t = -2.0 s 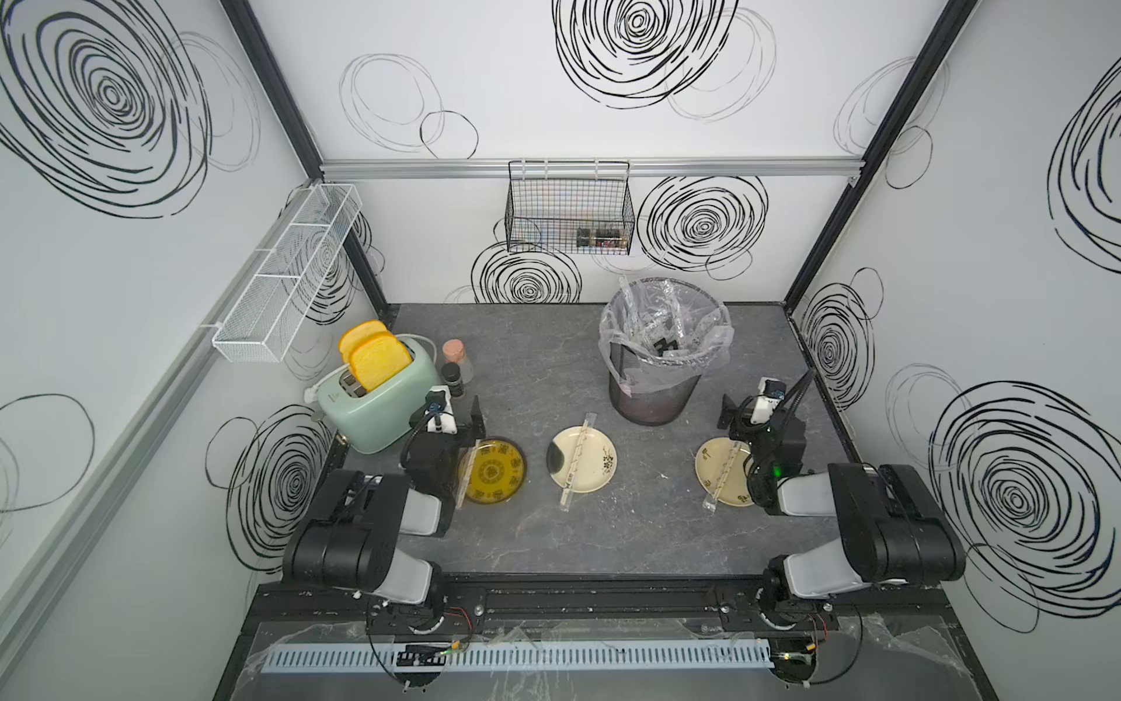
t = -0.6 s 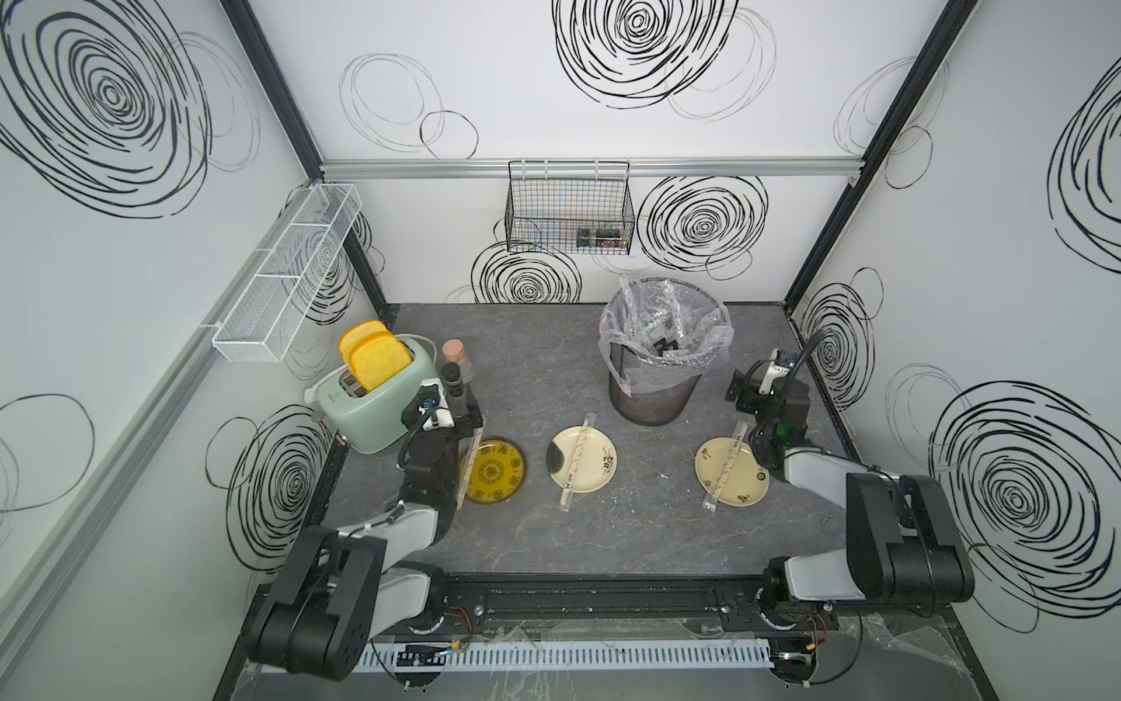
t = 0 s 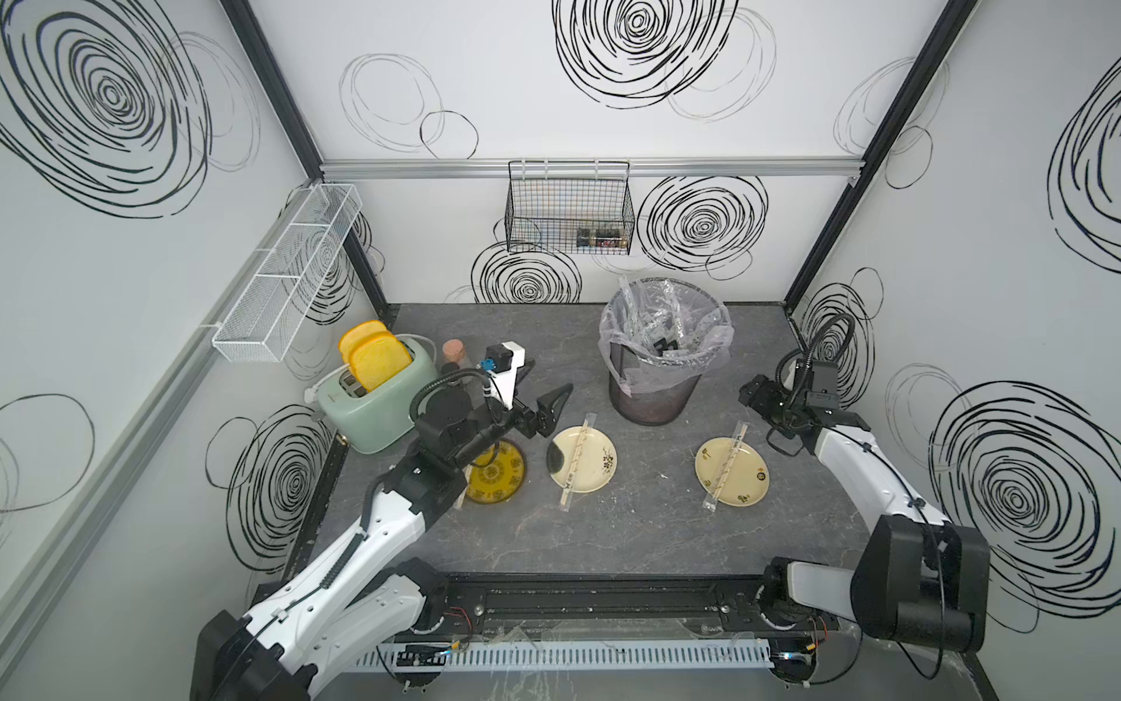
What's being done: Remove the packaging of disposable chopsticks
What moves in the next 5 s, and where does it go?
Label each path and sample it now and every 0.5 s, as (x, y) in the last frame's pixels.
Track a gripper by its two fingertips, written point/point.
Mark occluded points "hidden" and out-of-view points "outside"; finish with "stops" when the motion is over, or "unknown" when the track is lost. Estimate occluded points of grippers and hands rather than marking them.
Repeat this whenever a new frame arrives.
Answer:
wooden chopsticks: (725, 466) (725, 466) (725, 466) (725, 466) (727, 466) (740, 412) (736, 365) (643, 372) (590, 393) (577, 401) (576, 401)
clear plastic chopstick wrapper: (725, 468) (725, 468) (725, 468) (725, 468) (727, 468) (739, 416) (733, 370) (643, 378) (592, 400) (579, 408) (578, 408)
robot's left gripper: (538, 363)/(573, 388) (598, 415)/(610, 462) (603, 430)/(612, 479) (603, 432)/(612, 482) (604, 433)/(612, 482) (602, 428)/(614, 473) (576, 384)/(598, 416) (570, 357)/(589, 383) (570, 369)/(581, 385) (576, 376)/(578, 379) (577, 377)/(578, 377)
robot's right gripper: (741, 390)/(769, 411) (730, 438)/(751, 453) (724, 453)/(741, 463) (726, 462)/(734, 468) (726, 462)/(729, 464) (733, 431)/(735, 432) (746, 358)/(747, 358) (617, 399)/(618, 398) (584, 414)/(585, 413) (575, 420)/(576, 418) (576, 430)/(582, 414)

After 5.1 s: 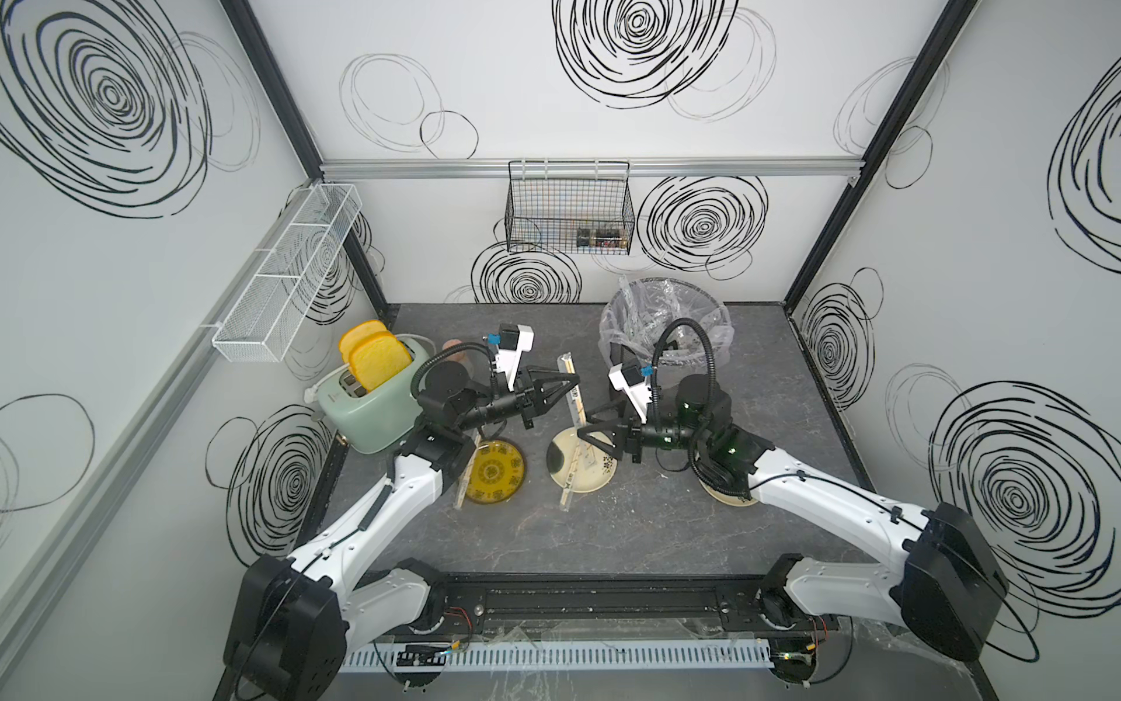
wooden chopsticks: (576, 401) (575, 396) (573, 393) (582, 391) (585, 385) (585, 384) (585, 383) (585, 380) (582, 387) (582, 384) (583, 375)
robot's left gripper: (577, 376)/(577, 377) (575, 373)/(575, 374) (577, 372)/(578, 374) (589, 389)/(590, 392) (570, 353)/(584, 372) (578, 343)/(589, 355) (588, 357)/(592, 362) (592, 374)/(594, 376) (591, 383)/(592, 385) (593, 397)/(595, 399) (587, 389)/(594, 398)
robot's right gripper: (579, 433)/(584, 418) (578, 444)/(580, 438) (577, 443)/(577, 442) (580, 438)/(580, 437) (582, 431)/(582, 430) (582, 431)/(582, 430) (582, 431)/(582, 430) (581, 428)/(582, 427) (581, 432)/(582, 431) (580, 429)/(580, 428) (578, 421)/(578, 420)

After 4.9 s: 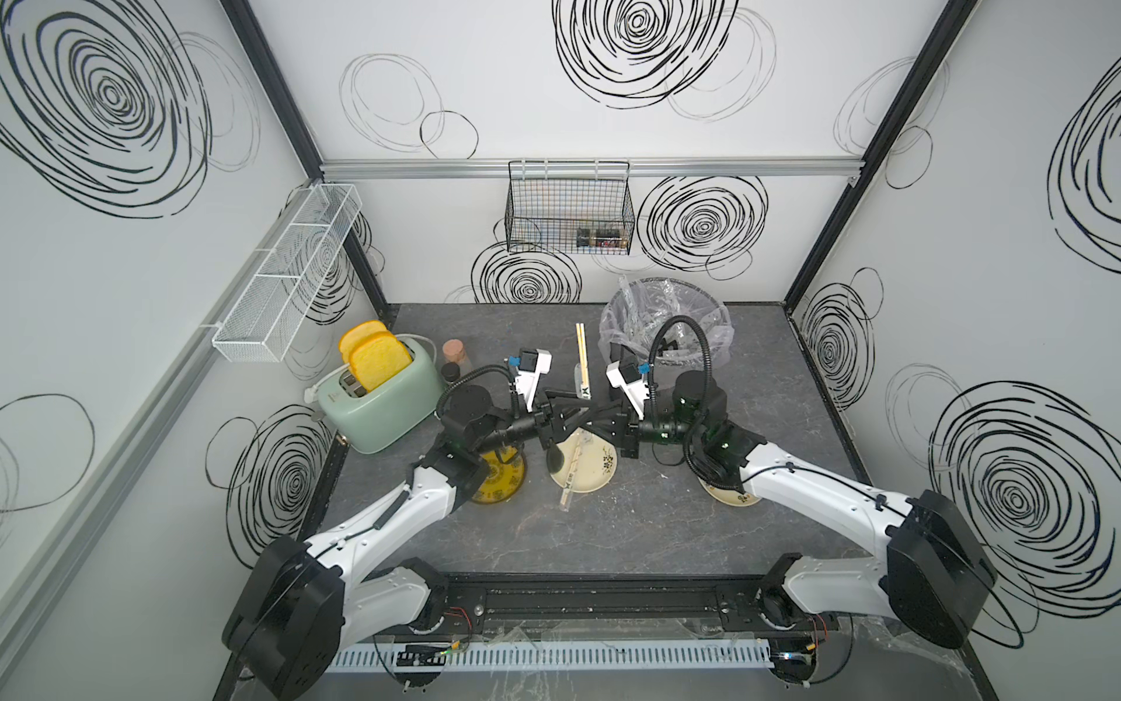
clear plastic chopstick wrapper: (583, 403) (583, 403) (583, 404) (580, 407) (580, 411) (578, 414) (580, 423) (581, 428) (579, 423) stops
robot's left gripper: (590, 397)/(596, 405) (583, 349)/(592, 361) (589, 367)/(590, 369) (585, 372)/(586, 374) (587, 385)/(588, 387) (588, 392)/(588, 393) (589, 402)/(590, 403) (587, 401)/(588, 402) (586, 399)/(587, 400) (581, 384)/(587, 392) (581, 359)/(586, 365)

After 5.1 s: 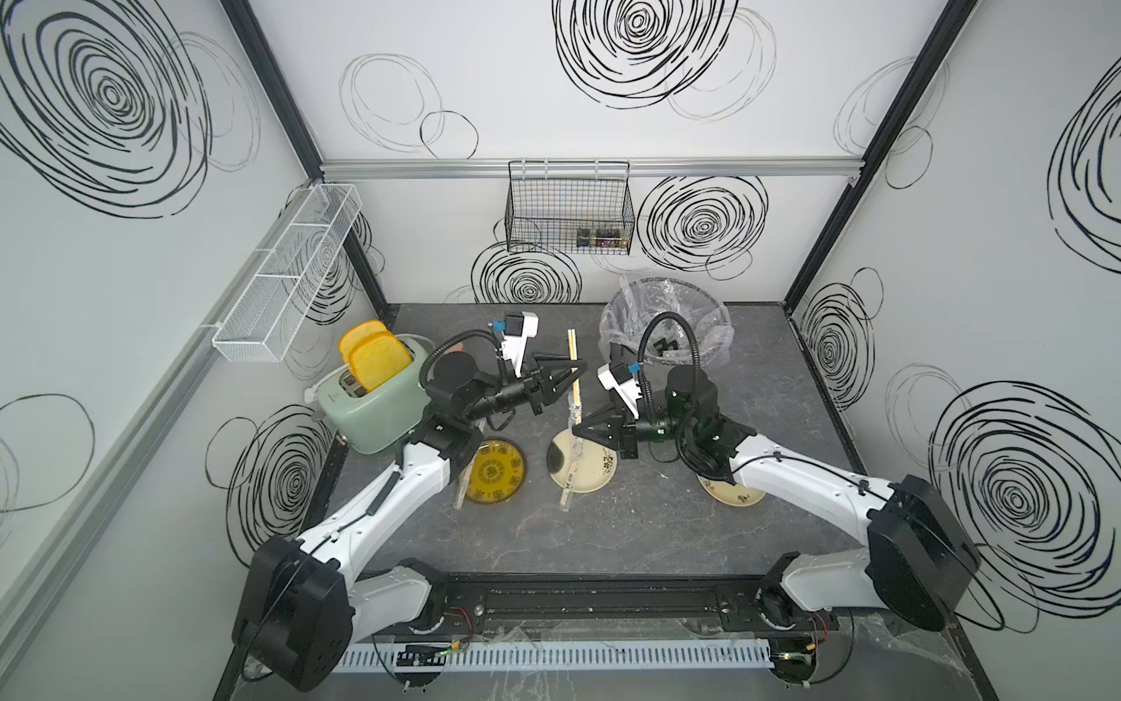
wooden chopsticks: (575, 380) (566, 376) (547, 373) stops
clear plastic chopstick wrapper: (575, 415) (569, 412) (554, 411) (550, 409) (550, 410) (550, 411) (552, 417) (552, 421) (552, 421) (553, 423) (557, 434)
robot's left gripper: (582, 361)/(585, 365) (576, 356)/(576, 356) (552, 353)/(552, 354) stops
robot's right gripper: (572, 431)/(573, 430) (569, 436)/(572, 422) (558, 441)/(561, 430) (558, 445)/(559, 444) (564, 461)/(570, 448) (555, 437)/(559, 427) (566, 454)/(566, 453) (562, 456)/(568, 441) (551, 438)/(556, 426) (553, 438)/(554, 437) (556, 454)/(561, 442)

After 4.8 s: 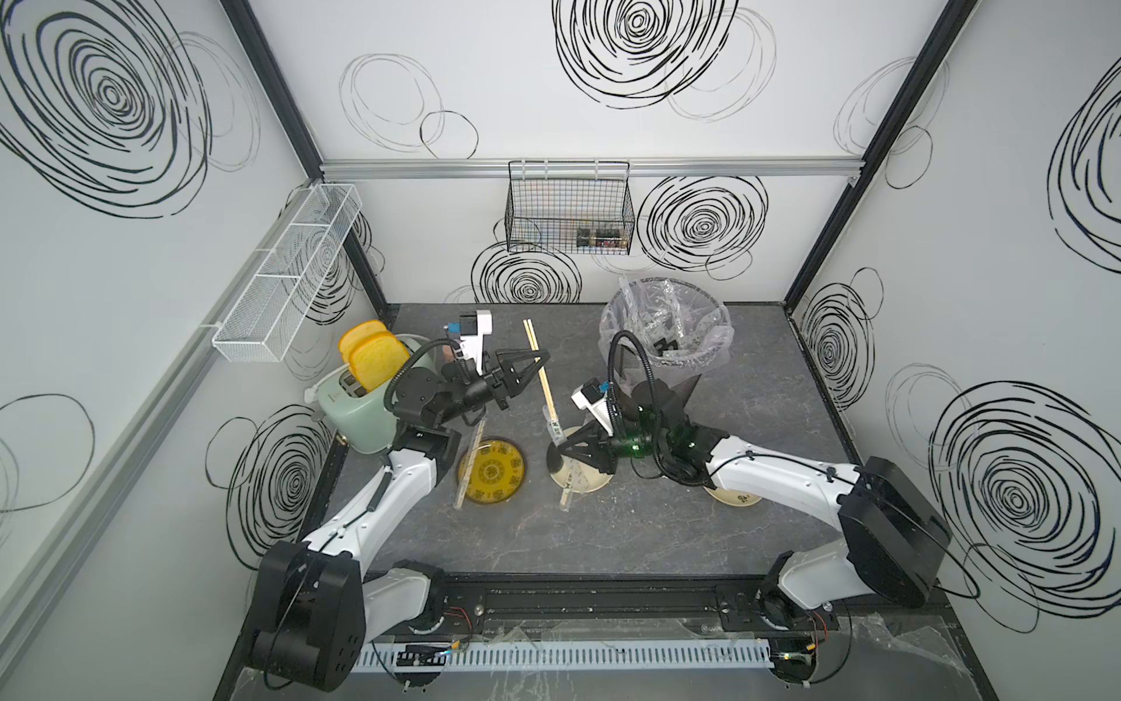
clear plastic chopstick wrapper: (557, 433) (556, 435) (557, 439) (563, 439) (585, 423) (606, 408) (630, 382) (663, 309) (669, 289) (657, 317) (648, 338)
robot's right gripper: (558, 451)/(560, 446) (552, 444)/(557, 430) (552, 437)/(555, 431) (559, 446)/(559, 445) (570, 451)/(571, 450) (596, 439)/(597, 438) (625, 358)/(625, 358) (663, 278)/(664, 278) (667, 274)/(669, 274) (654, 305)/(655, 305) (641, 326)/(642, 326)

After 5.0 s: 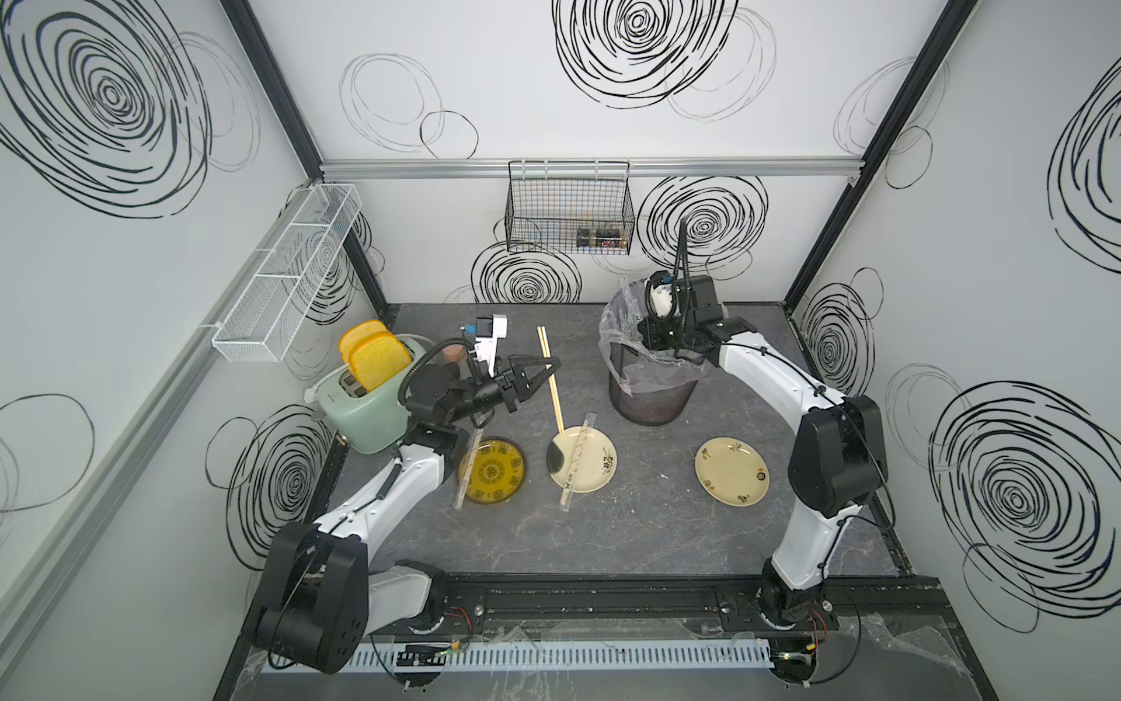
wooden chopsticks: (552, 380) (552, 380) (552, 380) (552, 380) (553, 380) (554, 380) (555, 382) (556, 383) (561, 386) (630, 375) (723, 396)
robot's right gripper: (641, 326)/(642, 326) (644, 326)/(645, 326) (643, 339)/(645, 339) (636, 333)/(654, 329) (646, 310)/(669, 305) (649, 313)/(674, 305) (576, 386)/(588, 368) (546, 406)/(551, 397) (550, 399)/(550, 398) (609, 387)/(610, 386) (741, 385)/(743, 386)

